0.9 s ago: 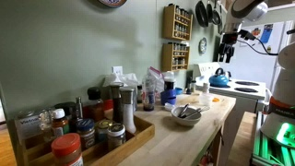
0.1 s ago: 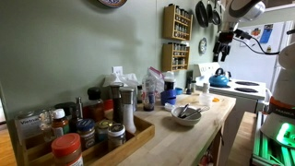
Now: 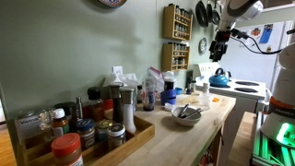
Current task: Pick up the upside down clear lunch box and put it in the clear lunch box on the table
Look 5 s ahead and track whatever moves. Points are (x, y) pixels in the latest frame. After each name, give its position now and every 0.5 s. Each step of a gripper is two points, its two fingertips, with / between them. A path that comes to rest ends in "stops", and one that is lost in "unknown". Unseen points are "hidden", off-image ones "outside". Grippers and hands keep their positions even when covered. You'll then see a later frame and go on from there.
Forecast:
small clear plastic lunch box: (170, 77) (170, 77) (170, 77) (170, 77) (170, 77) (169, 77) (169, 77) (169, 75) (175, 72) (181, 69) (191, 73)
gripper: (218, 61)/(211, 60) (196, 58)/(186, 57) (191, 59)/(182, 59) (186, 61)/(176, 61) (174, 68)/(165, 69) (175, 72)/(167, 74) (171, 73)/(166, 74) (172, 70)/(167, 72) (176, 69)/(171, 71) (183, 64)/(178, 65) (194, 71)/(191, 71)

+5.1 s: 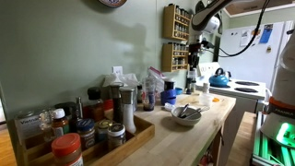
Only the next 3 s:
small clear plastic lunch box: (192, 73) (197, 76) (201, 80) (205, 84) (209, 86) (208, 90) (205, 95)
gripper: (195, 71)/(192, 71) (198, 72)/(195, 73) (207, 79)/(204, 81) (207, 80)/(205, 81) (211, 83)/(210, 84) (209, 86)/(208, 87) (206, 89)/(204, 90)

